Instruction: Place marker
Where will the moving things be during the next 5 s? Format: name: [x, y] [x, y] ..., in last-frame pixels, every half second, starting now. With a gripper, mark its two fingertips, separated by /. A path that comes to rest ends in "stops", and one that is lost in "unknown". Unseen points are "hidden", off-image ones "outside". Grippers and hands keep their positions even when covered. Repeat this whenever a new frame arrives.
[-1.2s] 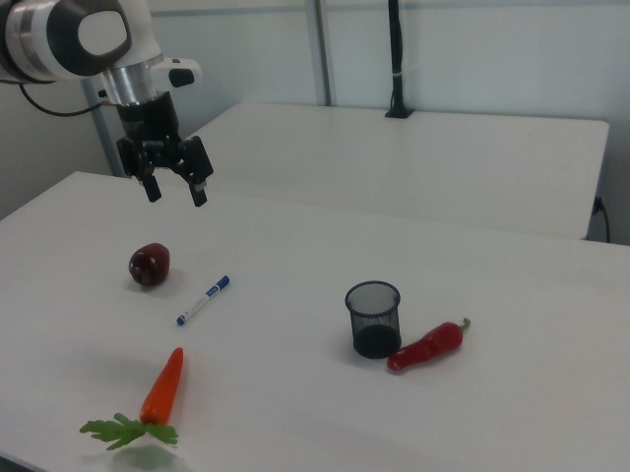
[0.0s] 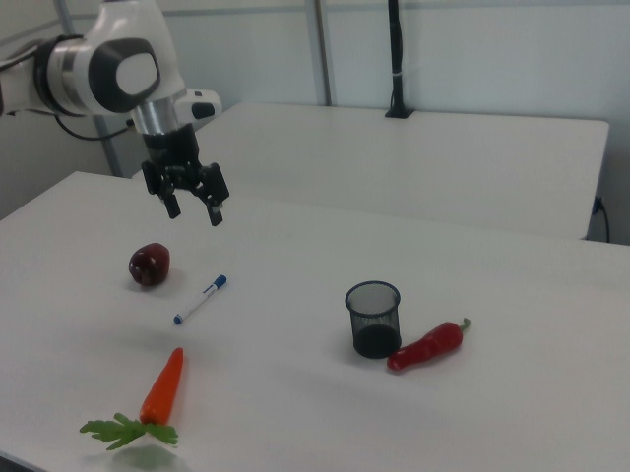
blue and white marker: [201, 299] [201, 299] [202, 300] [204, 301] [206, 303] [207, 302] [204, 291] [200, 269] [265, 253] [329, 237] [380, 232]
gripper: [218, 223]/[179, 217] [222, 255]/[187, 247] [227, 279]/[193, 272] [232, 287]/[205, 280] [226, 291]/[215, 288] [224, 291]/[217, 289] [224, 285]/[218, 284] [215, 256]/[209, 254] [254, 224]/[248, 222] [352, 204]/[346, 201] [406, 219]/[399, 215]

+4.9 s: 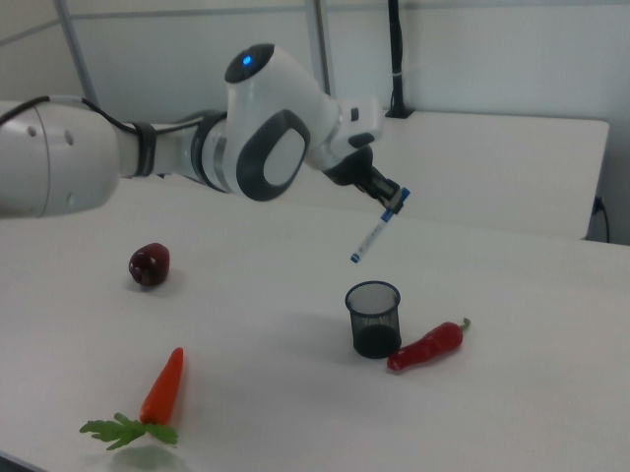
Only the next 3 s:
blue and white marker: [380, 225] [380, 254] [379, 283] [379, 311] stops
gripper: [400, 209]/[394, 206] [408, 250]/[401, 247] [406, 261]/[398, 257] [413, 258]/[380, 241] [347, 222]/[313, 210] [246, 206]/[210, 201] [204, 191]/[160, 184]

